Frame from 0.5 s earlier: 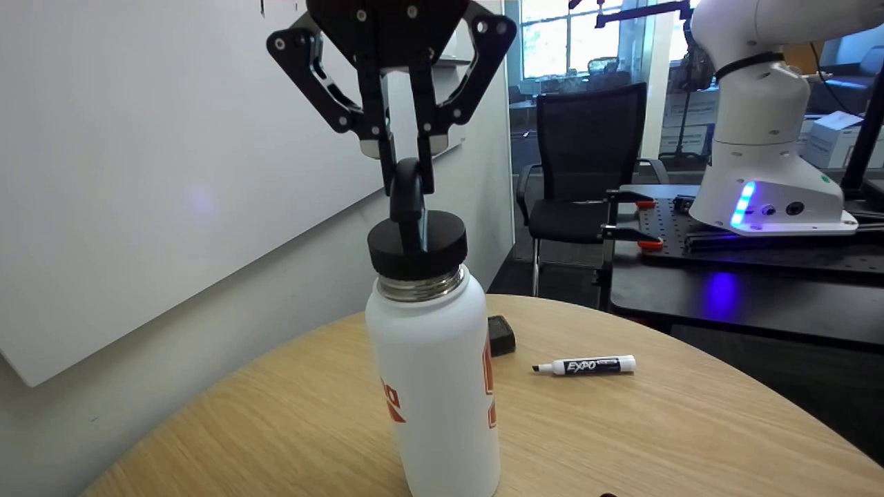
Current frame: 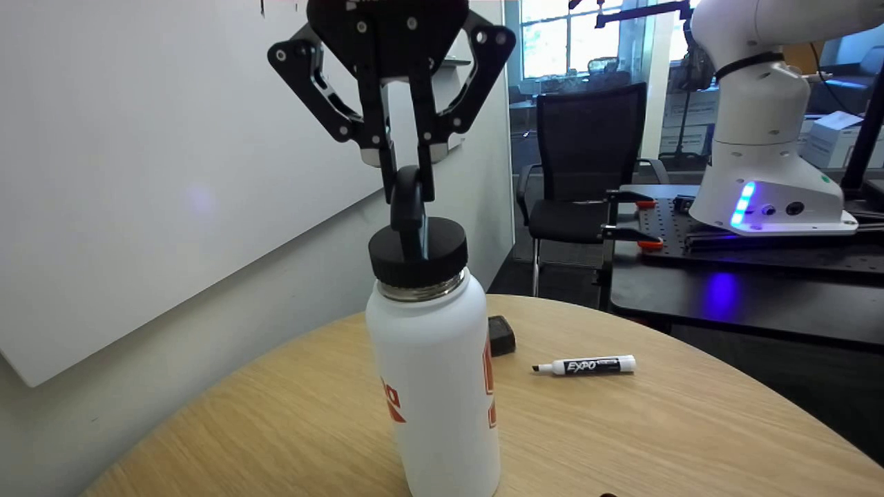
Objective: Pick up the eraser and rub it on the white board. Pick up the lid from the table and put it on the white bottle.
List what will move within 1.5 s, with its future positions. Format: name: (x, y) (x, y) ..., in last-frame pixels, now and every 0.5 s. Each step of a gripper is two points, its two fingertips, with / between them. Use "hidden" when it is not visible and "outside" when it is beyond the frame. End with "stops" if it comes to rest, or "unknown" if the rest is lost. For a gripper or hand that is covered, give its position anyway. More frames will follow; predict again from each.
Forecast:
gripper: (397, 201)/(424, 199) (371, 200)/(435, 197) (311, 110)/(461, 112) outside

